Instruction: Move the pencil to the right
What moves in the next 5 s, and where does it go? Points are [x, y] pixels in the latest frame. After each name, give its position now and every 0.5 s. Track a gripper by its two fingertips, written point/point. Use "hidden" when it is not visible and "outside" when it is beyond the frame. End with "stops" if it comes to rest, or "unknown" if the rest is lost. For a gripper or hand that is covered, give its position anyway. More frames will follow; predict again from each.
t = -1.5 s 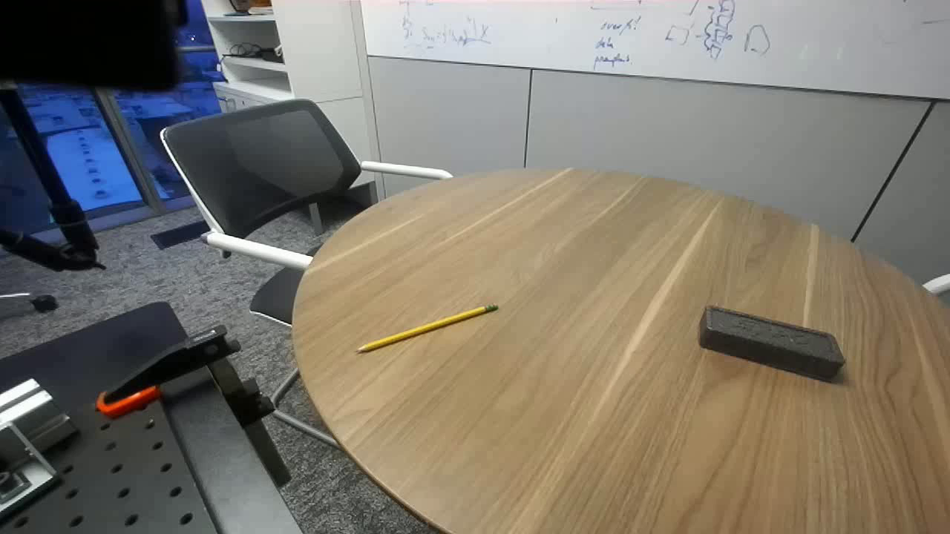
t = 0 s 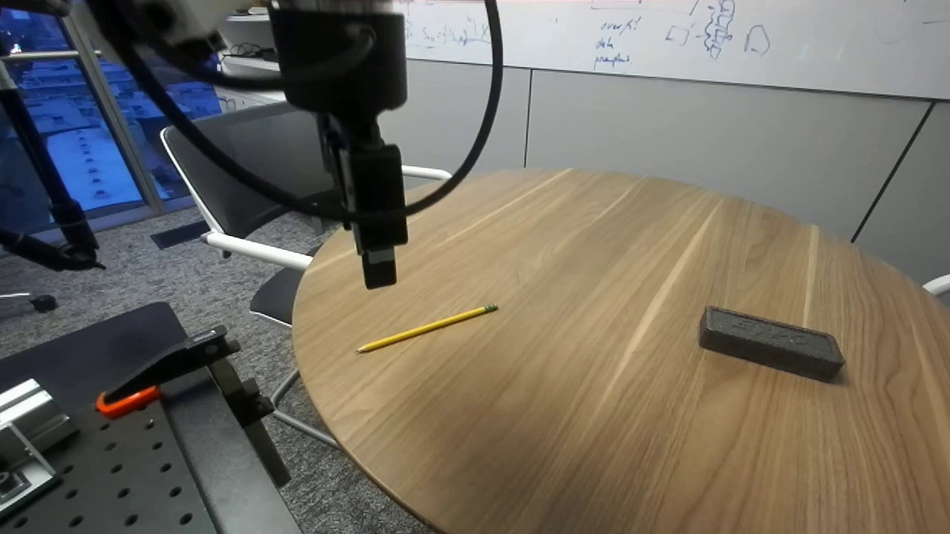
yellow pencil: [427, 328] [427, 328] [427, 328] [427, 327] [427, 317] [427, 306] [503, 263] [713, 350] [704, 397] [705, 423] [710, 435]
gripper: [382, 281]/[358, 231] [418, 327]/[397, 280] [435, 337]/[415, 295] [444, 339]/[430, 310] [445, 321]/[442, 315] [445, 307]/[444, 304] [525, 263]/[523, 259] [756, 359]/[750, 351] [721, 411]/[717, 405] [729, 432]/[724, 423] [742, 420]/[712, 377]

